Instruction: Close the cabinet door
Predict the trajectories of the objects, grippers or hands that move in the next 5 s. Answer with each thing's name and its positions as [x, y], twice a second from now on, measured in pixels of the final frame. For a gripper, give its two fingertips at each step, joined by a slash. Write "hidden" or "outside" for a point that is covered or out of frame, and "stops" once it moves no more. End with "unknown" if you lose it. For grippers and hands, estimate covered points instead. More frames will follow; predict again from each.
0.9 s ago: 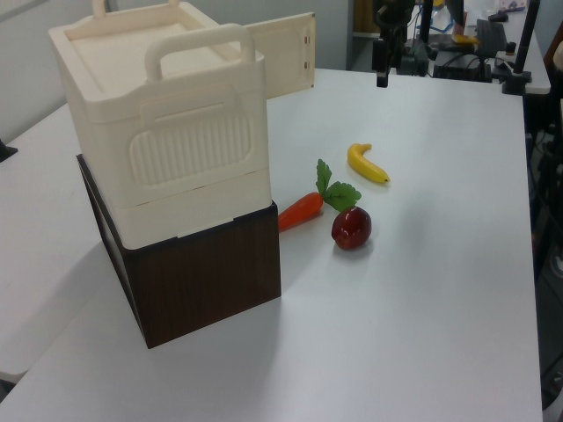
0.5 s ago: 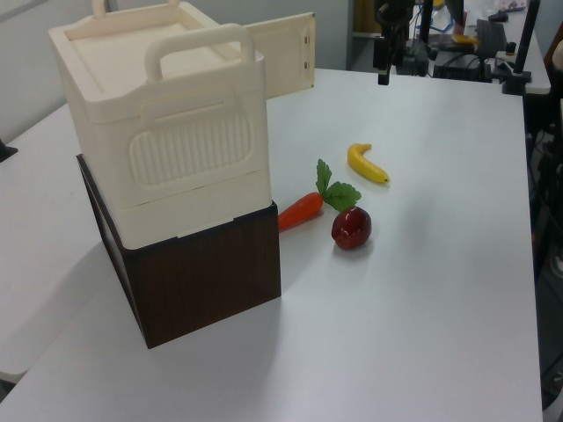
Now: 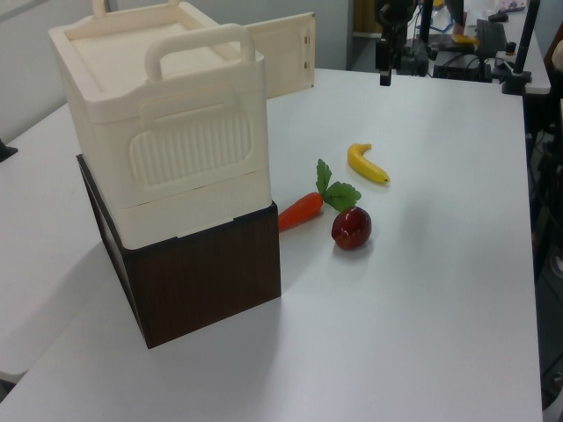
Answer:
cream plastic cabinet door: [255, 62] [255, 62] [255, 62] [255, 62] [255, 62] [257, 64] [261, 69] [264, 79] [252, 92] hidden hidden
gripper: [396, 69]/[386, 86] [391, 82]/[391, 82] [384, 62]/[384, 62] outside outside [278, 14]/[277, 13] [281, 34]/[281, 34] [290, 46]/[290, 46] [281, 68]/[281, 68] [275, 69]/[275, 69] [305, 82]/[305, 82]

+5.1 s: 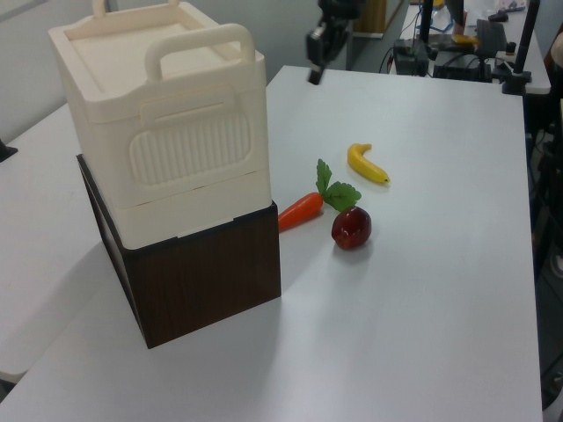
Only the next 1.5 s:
gripper: [313, 83]/[313, 83] [379, 82]/[379, 82] [394, 78]/[393, 80] [405, 55]/[395, 71]

